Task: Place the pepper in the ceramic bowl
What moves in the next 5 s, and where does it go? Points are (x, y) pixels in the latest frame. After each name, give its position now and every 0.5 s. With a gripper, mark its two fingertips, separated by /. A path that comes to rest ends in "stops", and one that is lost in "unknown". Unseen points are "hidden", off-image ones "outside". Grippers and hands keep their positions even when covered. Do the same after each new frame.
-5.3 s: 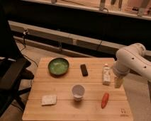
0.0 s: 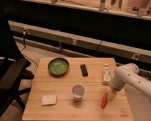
red pepper: (105, 100) (105, 100) (105, 100) (105, 100) (104, 100) (104, 100) (104, 100) (104, 99) (103, 99) (103, 98) (102, 97)
robot's right gripper: (109, 101)/(109, 85) (108, 102)/(109, 86) (108, 102)/(108, 87) (107, 103)/(108, 87) (107, 103)/(108, 88) (107, 103)/(107, 88) (107, 105)/(105, 88) (107, 108)/(103, 91) (105, 106)/(102, 96) (104, 101)/(103, 100) (103, 99)/(103, 98)

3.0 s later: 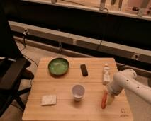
red pepper: (104, 100) (104, 99) (103, 99) (103, 98) (102, 97) (101, 94) (100, 92) (99, 89) (98, 86) (97, 84) (96, 81)
robot's right gripper: (107, 105)/(105, 88) (107, 108)/(103, 91) (105, 106)/(102, 96) (104, 101)/(103, 100) (103, 99)/(103, 98) (102, 95)/(102, 94) (102, 90)/(101, 89) (99, 86)/(99, 86) (99, 84)/(98, 84) (97, 83)/(97, 82) (96, 81)/(96, 80)

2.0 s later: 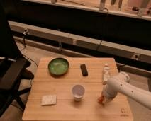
red pepper: (102, 97) (101, 94) (100, 92) (99, 89) (98, 86) (97, 84) (96, 81) (95, 78) (94, 75) (93, 73) (92, 70)
robot's right gripper: (103, 99)/(103, 98) (102, 95)/(102, 94) (102, 90)/(101, 89) (99, 86)/(99, 86) (99, 84)/(98, 84) (97, 83)/(97, 82) (96, 81)/(96, 80) (95, 79)/(95, 78) (95, 78)/(94, 77) (93, 76)/(93, 76) (92, 75)/(92, 74)

